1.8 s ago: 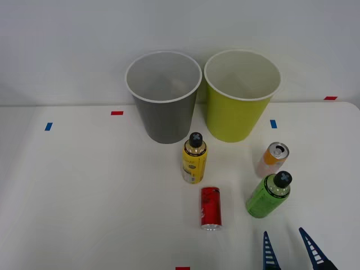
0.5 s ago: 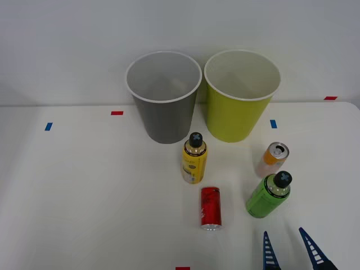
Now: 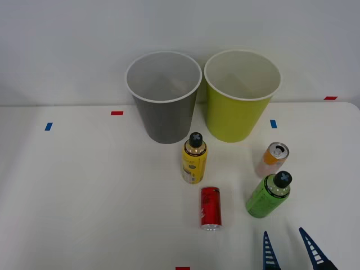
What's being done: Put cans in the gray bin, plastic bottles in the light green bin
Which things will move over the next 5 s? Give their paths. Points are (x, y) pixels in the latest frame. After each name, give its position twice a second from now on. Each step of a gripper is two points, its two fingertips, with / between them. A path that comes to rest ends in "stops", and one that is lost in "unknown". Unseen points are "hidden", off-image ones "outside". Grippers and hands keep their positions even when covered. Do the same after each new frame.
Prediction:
robot's right gripper: (267, 234)/(299, 231) (267, 234)/(299, 231) (267, 234)/(299, 231) (267, 234)/(299, 231) (260, 226)/(295, 221) (257, 223)/(296, 215) (252, 211)/(290, 200) (249, 200)/(286, 189) (245, 191)/(282, 180) (247, 189)/(284, 177) (252, 186)/(275, 179)

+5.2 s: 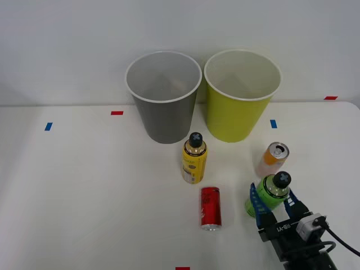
green plastic bottle: (267, 196) (269, 197) (273, 187) (271, 144) (268, 98) (262, 60) (251, 42) (250, 34) (248, 28) (227, 89) (240, 105)
robot's right gripper: (258, 184)/(269, 180) (261, 182)/(268, 180) (267, 174)/(274, 171) (262, 128)/(269, 127) (257, 77)/(265, 76) (252, 39)/(259, 39) (242, 19)/(249, 20) (243, 16)/(250, 16) (236, 14)/(253, 14) (226, 11)/(261, 11) (229, 13)/(264, 13)

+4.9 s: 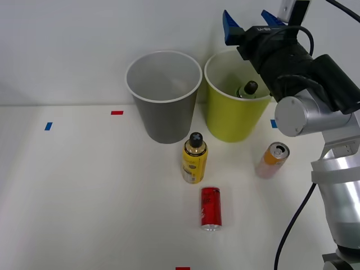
green plastic bottle: (239, 105) (243, 106) (240, 109) (237, 112) (234, 113) (239, 106) (241, 101) stops
robot's right gripper: (228, 13)/(263, 13) (239, 24)/(275, 24) (268, 59)/(304, 60) (287, 104)/(324, 106) (298, 129)/(337, 131) (301, 158)/(341, 162) (294, 192)/(333, 197) (289, 202)/(327, 208) (265, 209)/(306, 204) (264, 218)/(302, 212) (278, 229)/(317, 230)

